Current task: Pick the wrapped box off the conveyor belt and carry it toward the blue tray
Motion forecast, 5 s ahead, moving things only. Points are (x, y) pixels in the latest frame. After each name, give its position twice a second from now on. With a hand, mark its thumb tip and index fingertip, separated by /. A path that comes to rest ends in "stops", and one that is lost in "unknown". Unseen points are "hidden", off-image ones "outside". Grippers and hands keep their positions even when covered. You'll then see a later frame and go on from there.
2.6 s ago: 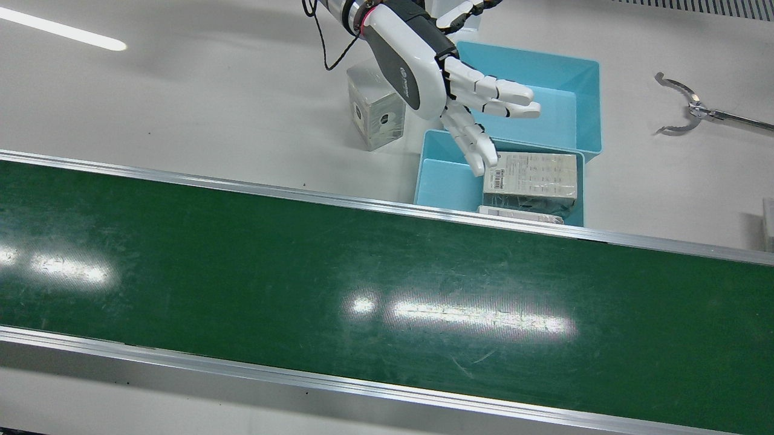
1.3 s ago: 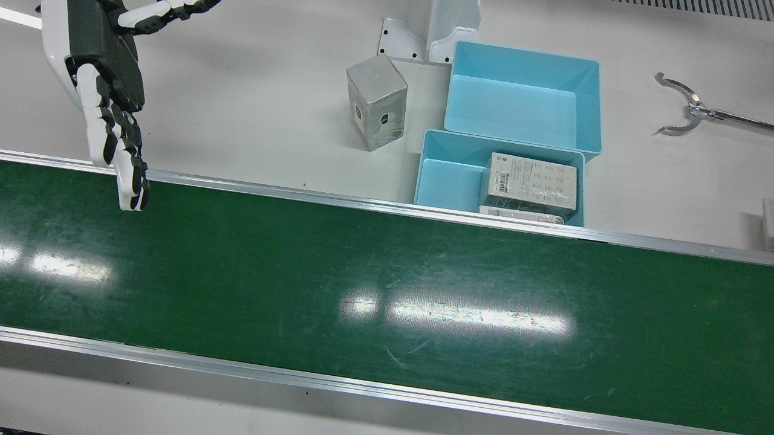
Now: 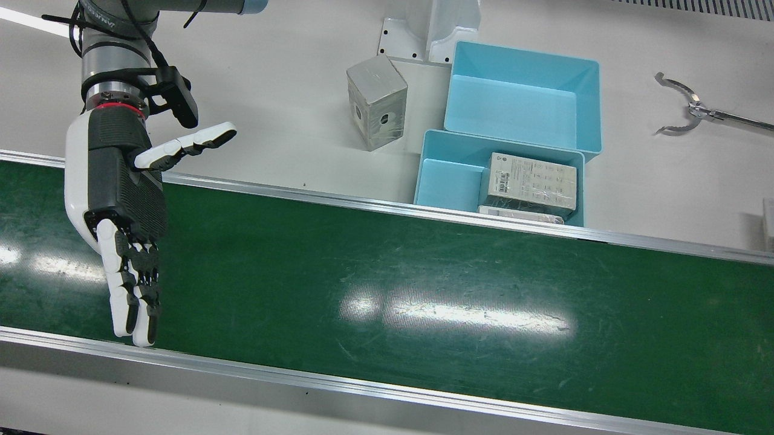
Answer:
plastic-wrapped white box: hidden hidden (764, 354) (761, 351) (755, 346) (744, 341) (729, 336) (712, 332) (690, 328) (668, 324) (644, 321)
five-fingered robot hand: (233, 128)/(125, 334) (247, 137)/(143, 333) (260, 146)/(162, 332) (266, 147)/(172, 330) (269, 143)/(176, 327) (282, 141)/(198, 322) (293, 145)/(217, 320) (291, 154)/(214, 324) (287, 162)/(213, 326) (282, 170)/(211, 326) (282, 172)/(211, 328)

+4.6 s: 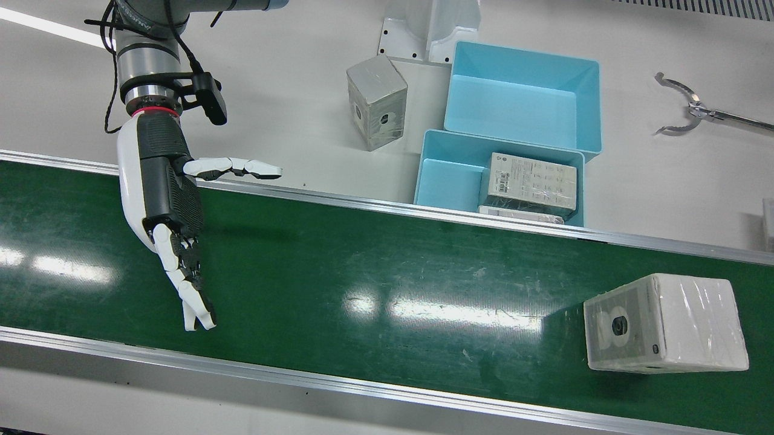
plastic-wrapped white box: (664, 324) (640, 321) (616, 317) (592, 314) (564, 310) (536, 305) (508, 301) (480, 298) (454, 294) (430, 291) (405, 287)
five-fingered robot hand: (282, 172)/(210, 326) (283, 172)/(211, 328) (283, 172)/(211, 329) (284, 173)/(212, 331) (289, 174)/(218, 333) (293, 176)/(224, 335) (301, 182)/(232, 343) (310, 190)/(241, 356) (320, 198)/(251, 364) (329, 205)/(262, 369) (336, 209)/(272, 365)

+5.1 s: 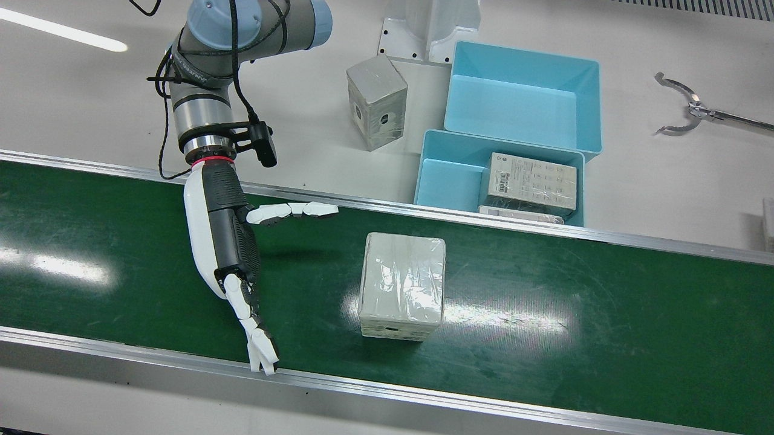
plastic-wrapped white box: (402, 286) (366, 282) (338, 279) (314, 275) (321, 257) (390, 187) (482, 100) (542, 45) (554, 36) (562, 34) (564, 43)
five-fingered robot hand: (337, 209)/(273, 364) (342, 209)/(279, 365) (346, 208)/(290, 359) (350, 208)/(306, 352) (347, 202)/(332, 307) (387, 130)/(414, 234) (464, 47)/(507, 146) (519, 0)/(563, 88) (524, 0)/(574, 76) (532, 2)/(584, 75) (545, 8)/(591, 89)

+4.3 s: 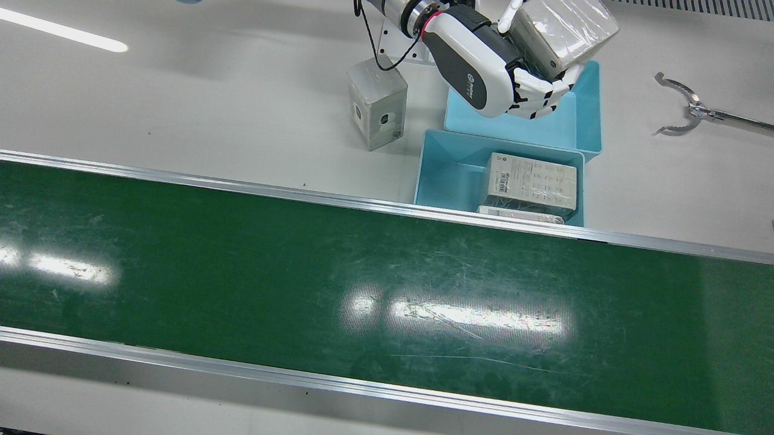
plastic-wrapped white box: (561, 30) (563, 39) (565, 47) (513, 103) (444, 170) stops
five-fingered robot hand: (526, 0)/(580, 69) (539, 6)/(588, 83) (552, 11)/(596, 97) (562, 14)/(599, 100) (567, 16)/(599, 96) stops

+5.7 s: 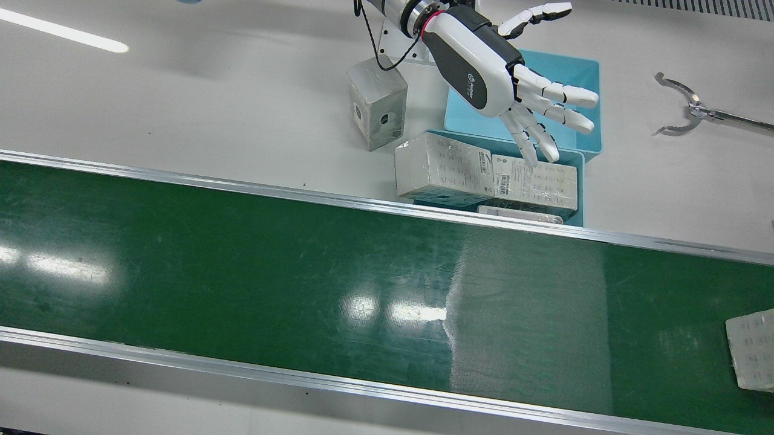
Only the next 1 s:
white box with barcode: (763, 350) (754, 345) (745, 341)

